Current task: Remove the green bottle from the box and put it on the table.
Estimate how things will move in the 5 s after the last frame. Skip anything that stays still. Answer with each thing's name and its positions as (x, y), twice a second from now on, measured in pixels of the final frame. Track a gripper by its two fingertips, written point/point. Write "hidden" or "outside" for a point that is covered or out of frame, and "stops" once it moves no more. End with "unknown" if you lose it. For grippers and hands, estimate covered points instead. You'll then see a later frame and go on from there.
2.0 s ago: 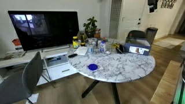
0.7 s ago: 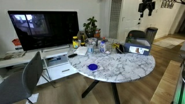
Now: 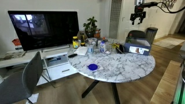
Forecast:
green bottle: (129, 42) (129, 42) (129, 42) (129, 42) (129, 42) (129, 42) (129, 42) (129, 41) (131, 36) (130, 29) (123, 22)
gripper: (141, 23)/(133, 25) (138, 24)/(130, 24) (135, 30)/(128, 29) (135, 34)/(128, 34) (135, 35)/(128, 35) (134, 36)/(128, 36) (132, 37)/(129, 36) (132, 36)/(129, 36) (134, 31)/(132, 31) (133, 22)/(131, 22) (126, 15)/(123, 14)

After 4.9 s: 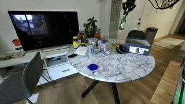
green bottle: (123, 22) (123, 23) (118, 24) (112, 29) (110, 35) (108, 38) (106, 40) (105, 41) (105, 42) (104, 43) (103, 43)
gripper: (127, 15)/(124, 15) (127, 16)/(124, 15) (121, 16)/(118, 16) (115, 23)/(112, 23) (111, 29)/(109, 29) (109, 33)/(107, 33) (108, 34)/(106, 34) (107, 35)/(105, 35) (106, 37)/(104, 37) (105, 39)/(103, 39) (105, 39)/(103, 39)

